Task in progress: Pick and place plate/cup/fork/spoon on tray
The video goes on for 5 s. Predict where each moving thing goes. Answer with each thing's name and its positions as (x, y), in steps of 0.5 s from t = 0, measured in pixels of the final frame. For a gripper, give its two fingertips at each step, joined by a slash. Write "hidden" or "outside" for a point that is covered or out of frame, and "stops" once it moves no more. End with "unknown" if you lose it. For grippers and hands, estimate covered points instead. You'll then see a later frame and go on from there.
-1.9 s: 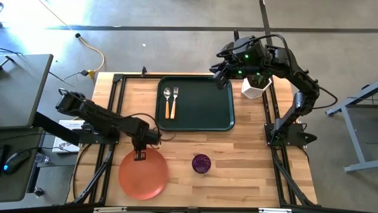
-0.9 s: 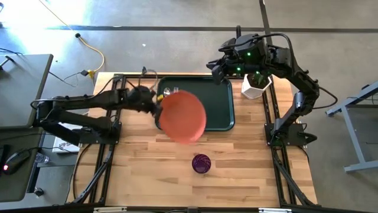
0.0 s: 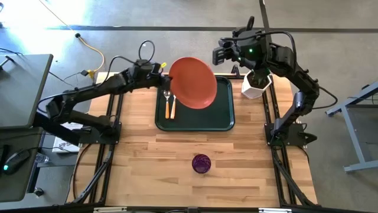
orange plate: (193, 83) (196, 85) (197, 93) (198, 99) (198, 103) (196, 105) (196, 107) stops
robot's left gripper: (172, 77)/(172, 77) (175, 84)/(175, 84) (177, 93)/(177, 93) (177, 100)/(177, 100) (176, 104)/(176, 104) (174, 105)/(175, 105) (175, 107)/(175, 107) (177, 106)/(178, 106) (177, 106)/(178, 106) (176, 104)/(177, 104) (176, 103)/(177, 103)
robot's right gripper: (220, 41)/(222, 41) (222, 41)/(224, 40) (225, 45)/(227, 44) (225, 46)/(227, 45) stops

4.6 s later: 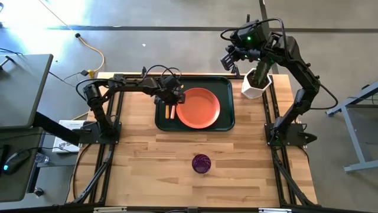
robot's left gripper: (176, 104)/(177, 104) (176, 101)/(177, 101) (174, 88)/(175, 89) (172, 80)/(172, 81) (171, 80)/(171, 80) (172, 84)/(173, 85) (171, 86)/(171, 87) (169, 88)/(170, 89) (169, 89)/(169, 90) stops
robot's right gripper: (226, 48)/(228, 47) (226, 48)/(228, 47) (224, 60)/(226, 59) (219, 84)/(221, 83) (209, 110)/(211, 109) (202, 131)/(204, 126) (202, 149)/(200, 143) (200, 156)/(199, 151) (198, 158)/(196, 153) (199, 157)/(198, 155) (199, 152)/(199, 152)

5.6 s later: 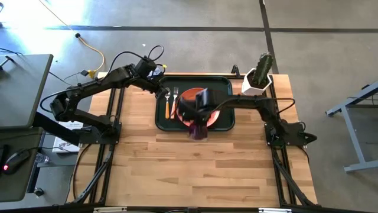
purple cup: (198, 130) (207, 92) (218, 66) (222, 63) (221, 70) (221, 79) (222, 84) stops
robot's left gripper: (167, 91)/(168, 92) (167, 91)/(168, 92) (167, 91)/(168, 92) (168, 91)/(168, 91) (167, 89)/(168, 90) (167, 89)/(167, 89) (166, 88)/(167, 89) (166, 88)/(167, 89) (166, 88)/(167, 89) (166, 88)/(167, 89) (171, 82)/(171, 83)
robot's right gripper: (198, 123)/(198, 123) (209, 84)/(209, 84) (223, 60)/(223, 60) (229, 56)/(229, 56) (225, 65)/(225, 65) (227, 79)/(227, 79) (225, 79)/(225, 79) (225, 79)/(226, 79) (225, 79)/(226, 78) (225, 76)/(227, 75) (223, 63)/(224, 62)

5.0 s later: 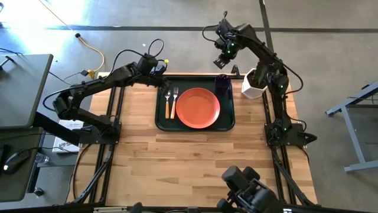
robot's left gripper: (171, 82)/(171, 83) (173, 69)/(173, 69) (174, 70)/(174, 71) (175, 81)/(175, 81) (177, 86)/(178, 87) (178, 86)/(178, 86) (177, 88)/(178, 89) stops
robot's right gripper: (223, 63)/(224, 62) (226, 58)/(228, 56) stops

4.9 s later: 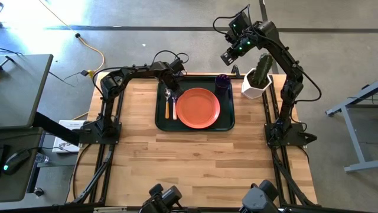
robot's left gripper: (175, 90)/(176, 90) (175, 89)/(176, 89) (178, 91)/(179, 91) (175, 90)/(176, 91) (174, 103)/(174, 104) (175, 115)/(175, 116) (165, 122)/(165, 123) (173, 121)/(173, 121) stops
robot's right gripper: (228, 56)/(230, 55) (228, 56)/(230, 55) (228, 56)/(230, 55) (228, 56)/(230, 55) (228, 56)/(230, 55) (228, 58)/(230, 56) (225, 61)/(227, 59) (223, 63)/(225, 62) stops

